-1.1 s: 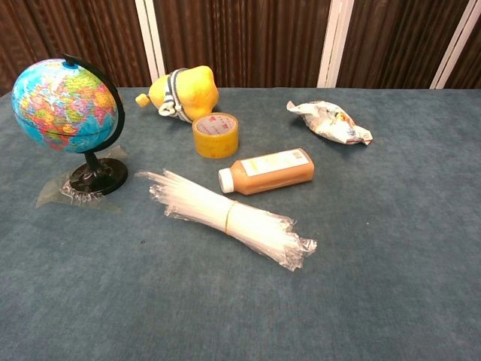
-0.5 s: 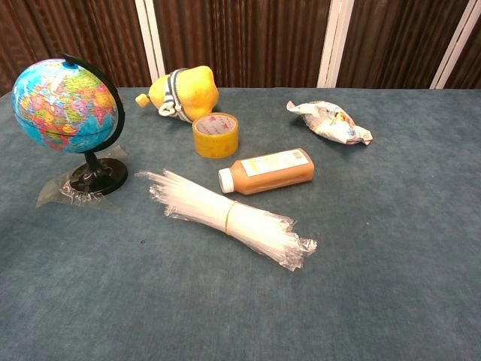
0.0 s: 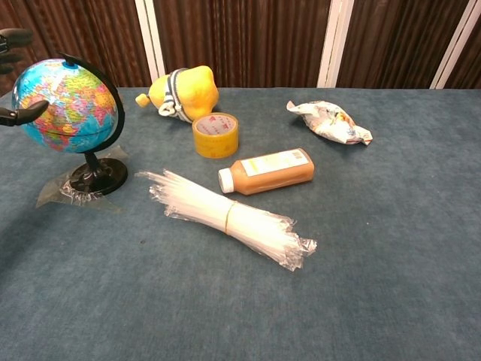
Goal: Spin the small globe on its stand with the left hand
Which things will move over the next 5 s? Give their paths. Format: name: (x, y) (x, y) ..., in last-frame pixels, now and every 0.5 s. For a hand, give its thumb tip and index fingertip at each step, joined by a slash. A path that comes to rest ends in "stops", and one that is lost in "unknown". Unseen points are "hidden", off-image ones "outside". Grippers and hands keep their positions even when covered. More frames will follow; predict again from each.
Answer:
small globe on black stand: (73, 120) (73, 118) (80, 113) (85, 113) (83, 116) (76, 118) (72, 120) (73, 120) (73, 120) (73, 118) (76, 115)
black five-fingered robot hand: (47, 103)/(32, 35) (41, 100)/(23, 36) (36, 103)/(17, 46) (29, 104)/(11, 52) (27, 99)/(15, 52) (24, 85)/(9, 39) (17, 83)/(2, 30) (20, 94)/(9, 30) (49, 109)/(35, 33) (40, 105)/(20, 34) (30, 102)/(7, 37)

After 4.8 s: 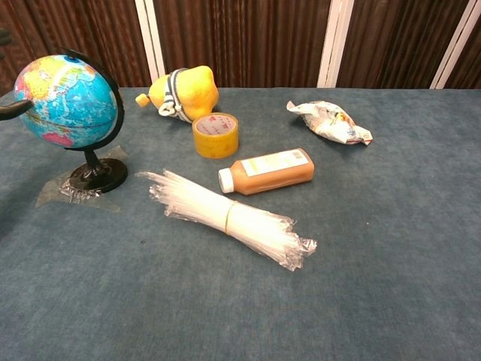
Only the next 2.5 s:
black five-fingered robot hand: (32, 103)/(10, 35) (26, 102)/(3, 40) (22, 102)/(0, 44) (25, 101)/(11, 46) (28, 99)/(21, 46) (30, 97)/(26, 44)

